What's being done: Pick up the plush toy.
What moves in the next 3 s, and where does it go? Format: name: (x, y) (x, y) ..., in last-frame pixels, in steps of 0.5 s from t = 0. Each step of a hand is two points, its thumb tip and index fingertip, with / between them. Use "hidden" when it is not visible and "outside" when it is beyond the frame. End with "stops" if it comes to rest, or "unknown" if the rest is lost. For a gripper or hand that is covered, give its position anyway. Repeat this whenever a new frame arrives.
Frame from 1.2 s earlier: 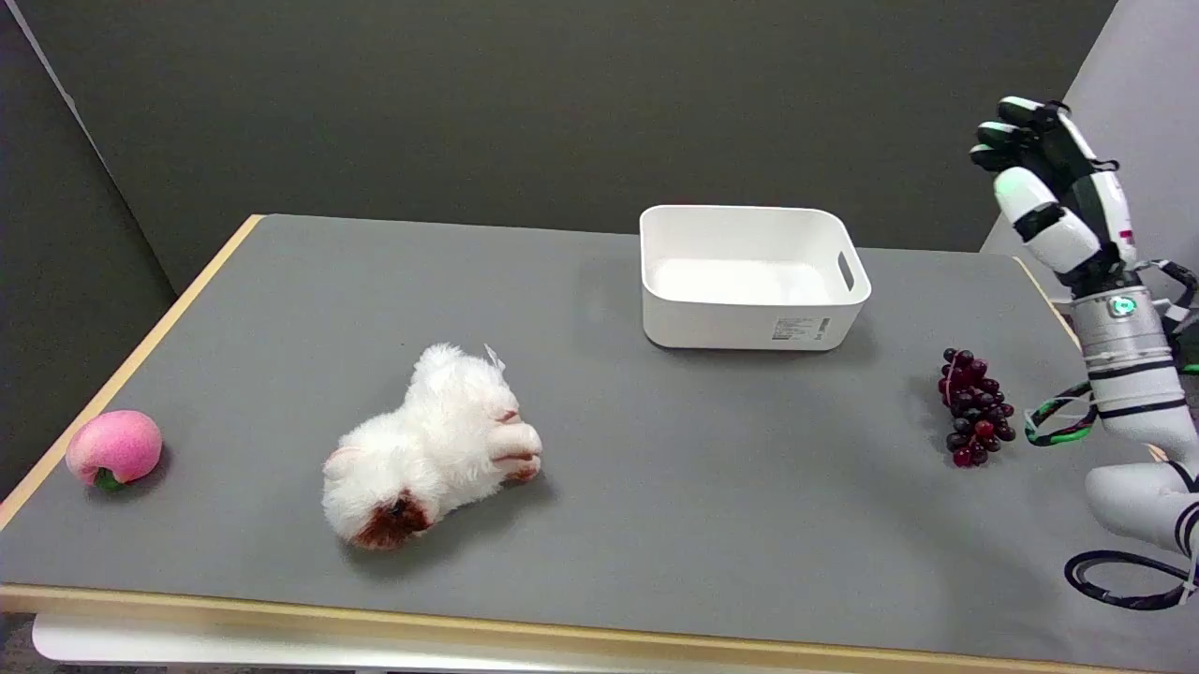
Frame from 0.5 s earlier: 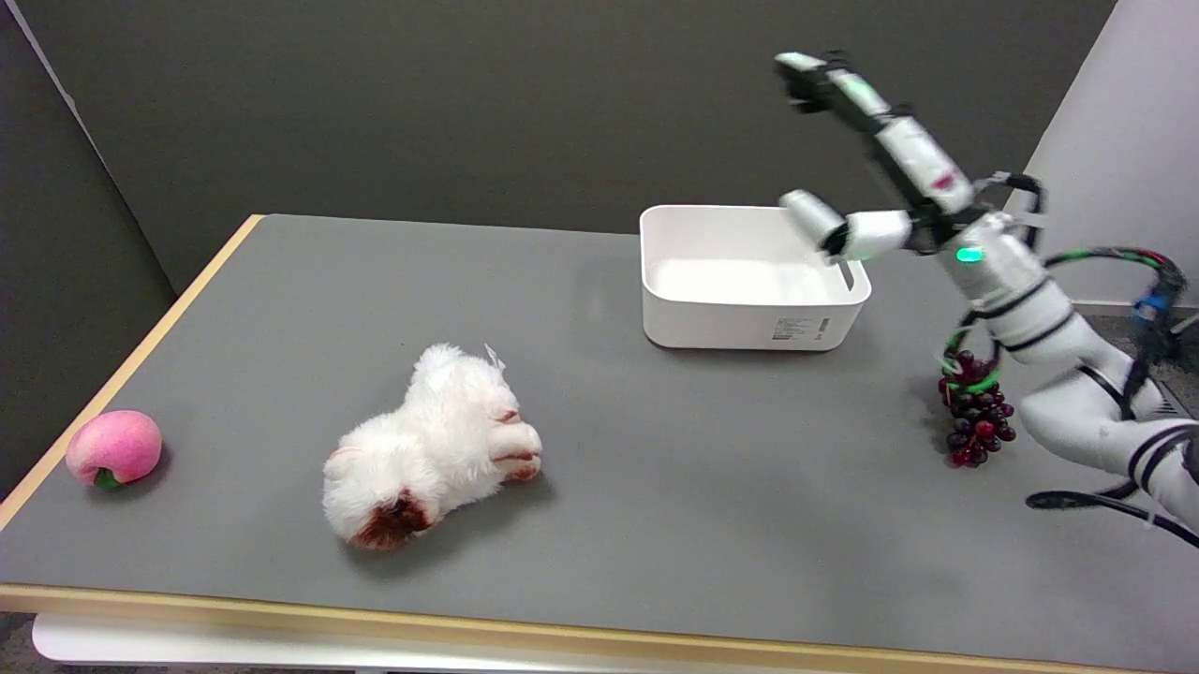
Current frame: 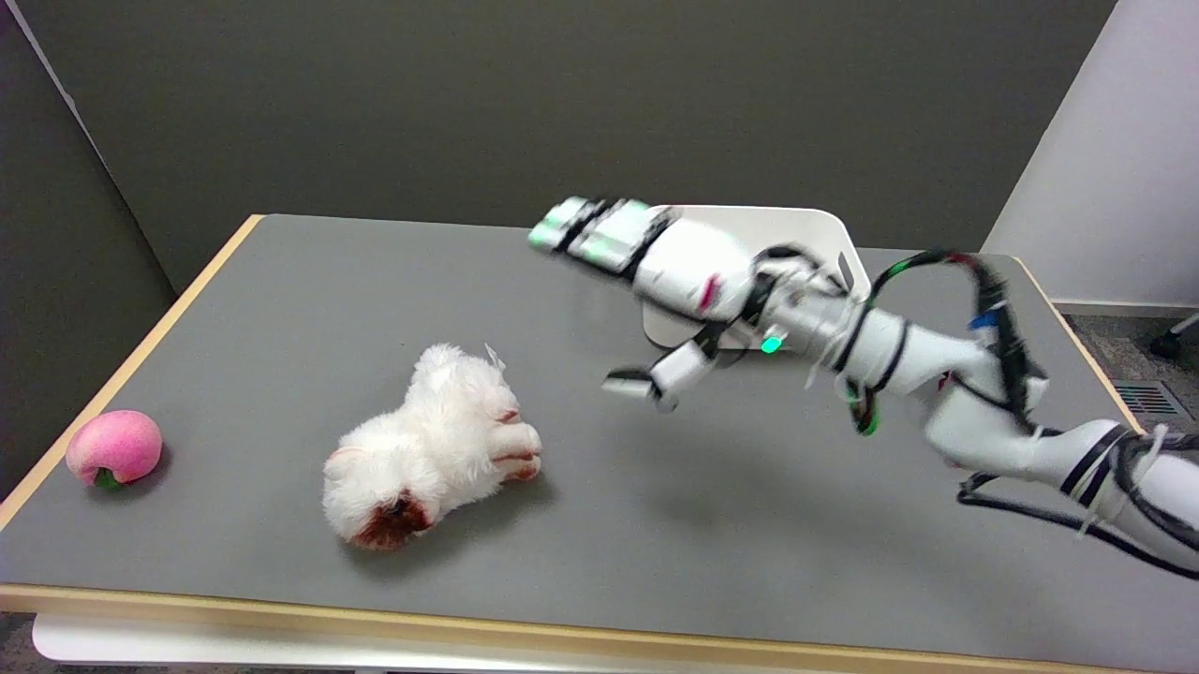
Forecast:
white plush dog: (431, 451) (431, 451) (431, 451) (431, 451) (439, 428) (449, 398) (459, 369)
white robot hand: (609, 384)/(534, 238) (530, 492)/(422, 358) (473, 501)/(361, 371) (452, 499)/(350, 376) (458, 473)/(377, 360) (468, 441)/(409, 339) (478, 410)/(442, 318)

